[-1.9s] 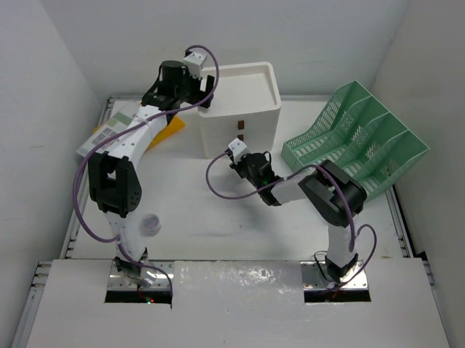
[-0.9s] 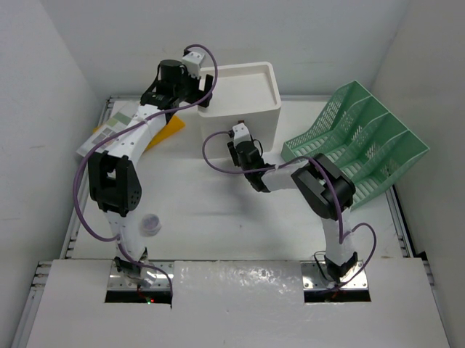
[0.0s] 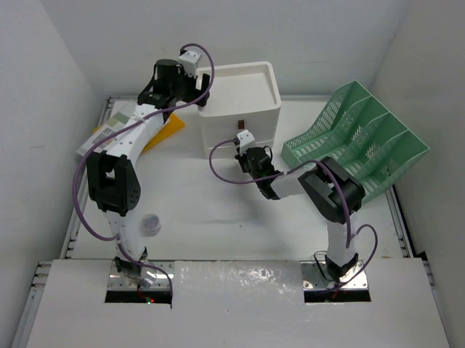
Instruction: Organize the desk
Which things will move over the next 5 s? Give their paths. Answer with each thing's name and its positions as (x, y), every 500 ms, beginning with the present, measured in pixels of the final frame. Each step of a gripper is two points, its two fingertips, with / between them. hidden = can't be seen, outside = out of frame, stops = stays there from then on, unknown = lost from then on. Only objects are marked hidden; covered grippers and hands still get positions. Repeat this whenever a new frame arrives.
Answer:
robot's right gripper: (242, 154)/(242, 154) (242, 158)/(246, 156) (236, 153)/(245, 150) (240, 150)/(244, 149) (241, 148)/(242, 148) (239, 150)/(240, 150) (238, 155)/(238, 155) (240, 152)/(251, 147) (241, 148)/(250, 151) (240, 150)/(248, 154) (237, 145)/(245, 148)

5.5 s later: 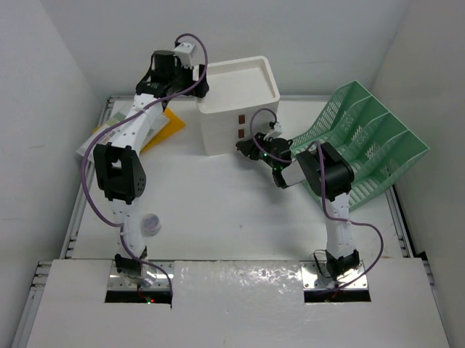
white drawer cabinet: (237, 105) (237, 105) (237, 105) (237, 105) (231, 107) (227, 109) stops
white drawer with brown handle: (238, 145) (239, 148) (241, 155) (242, 158) (237, 161) stops
robot's left gripper: (186, 82)/(207, 88) (185, 82)/(207, 88) (184, 82)/(206, 87) (180, 82)/(204, 89) (129, 152)/(151, 169) (138, 211)/(153, 229) (144, 216)/(156, 234) (164, 179)/(173, 190) (189, 160)/(197, 174) (191, 160)/(198, 174) (187, 159)/(194, 173)
robot's right gripper: (238, 144)/(241, 144) (240, 143)/(240, 144) (246, 167)/(246, 167) (241, 174)/(251, 172) (236, 188)/(254, 178) (239, 194)/(257, 183) (243, 194)/(262, 184) (236, 188)/(255, 177) (197, 170)/(213, 157) (181, 160)/(198, 152) (179, 163)/(193, 157)

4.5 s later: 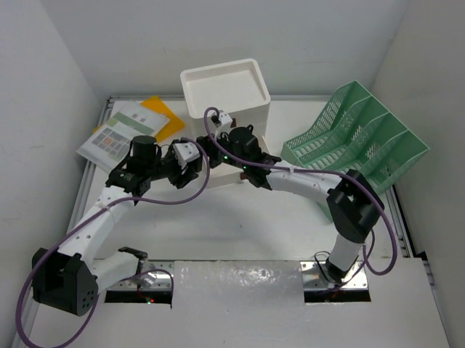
white drawer with brown handle: (235, 162) (235, 162) (235, 162) (235, 162) (235, 162) (235, 162) (235, 162) (233, 157) (232, 153) (230, 149) (230, 149)
robot's left gripper: (191, 160)/(198, 174) (187, 159)/(194, 173) (183, 157)/(191, 171) (185, 152)/(196, 178) (184, 155)/(194, 181) (170, 128)/(192, 147) (169, 84)/(196, 91) (173, 91)/(198, 95) (174, 89)/(199, 93) (175, 88)/(199, 93) (161, 85)/(188, 90)
robot's right gripper: (181, 160)/(198, 152) (179, 163)/(193, 157) (178, 165)/(186, 162) (188, 167)/(196, 163) (224, 151)/(235, 147) (225, 154)/(245, 146) (244, 173)/(255, 168) (238, 181)/(246, 177) (231, 164)/(236, 163) (230, 147)/(234, 146) (232, 149)/(243, 147)

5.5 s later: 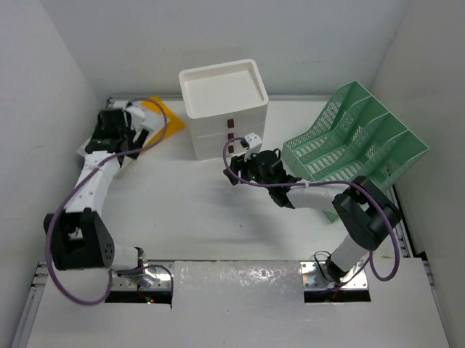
clear pouch with printed document: (123, 138) (123, 138) (122, 136) (121, 139) (128, 137) (133, 160) (135, 200) (155, 192) (160, 187) (163, 187) (173, 188)
robot's left gripper: (102, 136)/(128, 148) (102, 173)/(122, 184) (111, 165)/(123, 171) (116, 170)/(116, 171) (123, 155)/(123, 155) (110, 147)/(111, 148) (112, 150)/(113, 152) (123, 152)/(124, 154) (123, 152)/(123, 153) (124, 152)/(125, 153) (126, 151)/(128, 154)
robot's right gripper: (225, 170)/(237, 164) (222, 177)/(234, 169) (221, 173)/(233, 165) (223, 170)/(235, 162) (216, 173)/(228, 165) (180, 170)/(185, 146) (163, 189)/(165, 163) (167, 175)/(177, 150) (150, 192)/(160, 167) (149, 189)/(162, 168) (162, 170)/(162, 170)

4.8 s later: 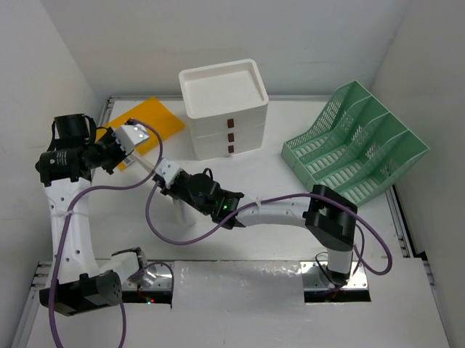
clear pouch with printed document: (167, 187) (180, 190) (203, 180) (228, 157) (234, 135) (215, 138) (210, 148) (207, 158) (177, 162) (185, 168) (191, 171)
robot's left gripper: (127, 152)/(127, 153) (115, 149)/(128, 165) (104, 126)/(125, 141) (108, 128)/(129, 137) (141, 104)/(162, 117) (181, 114)/(196, 120) (188, 122)/(188, 122) (182, 137)/(182, 138) (180, 137)/(181, 139) (180, 144)/(180, 145) (181, 149)/(181, 151)
robot's right gripper: (158, 173)/(161, 169) (169, 176)/(170, 176) (203, 168)/(203, 168) (254, 136)/(255, 135) (237, 135)/(238, 135) (209, 142)/(210, 142) (195, 158)/(196, 156) (202, 168)/(209, 134) (211, 183)/(210, 145) (191, 154)/(194, 122) (193, 153)/(193, 144)

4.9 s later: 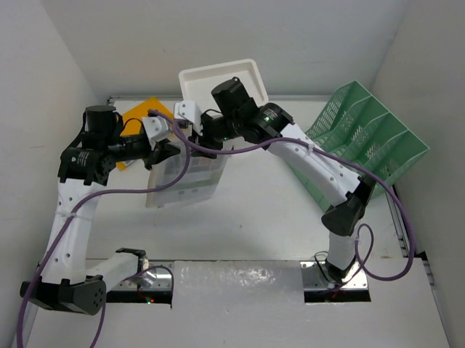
clear pouch with printed document: (188, 171) (211, 168) (273, 153) (313, 140) (335, 136) (350, 132) (357, 130) (392, 128) (382, 122) (369, 114) (378, 105)
robot's left gripper: (181, 149)/(181, 150) (166, 121)/(184, 148) (149, 114)/(176, 132) (149, 121)/(175, 138) (151, 123)/(176, 140) (153, 125)/(178, 141) (154, 126)/(179, 142) (155, 125)/(179, 140) stops
robot's right gripper: (192, 154)/(193, 140) (210, 156)/(211, 155) (286, 135)/(287, 135) (324, 122)/(325, 123) (354, 110)/(354, 110) (372, 122)/(372, 123) (373, 113)/(373, 114) (409, 110)/(410, 111) (367, 108)/(367, 109) (373, 90)/(373, 91) (374, 92)/(374, 93)

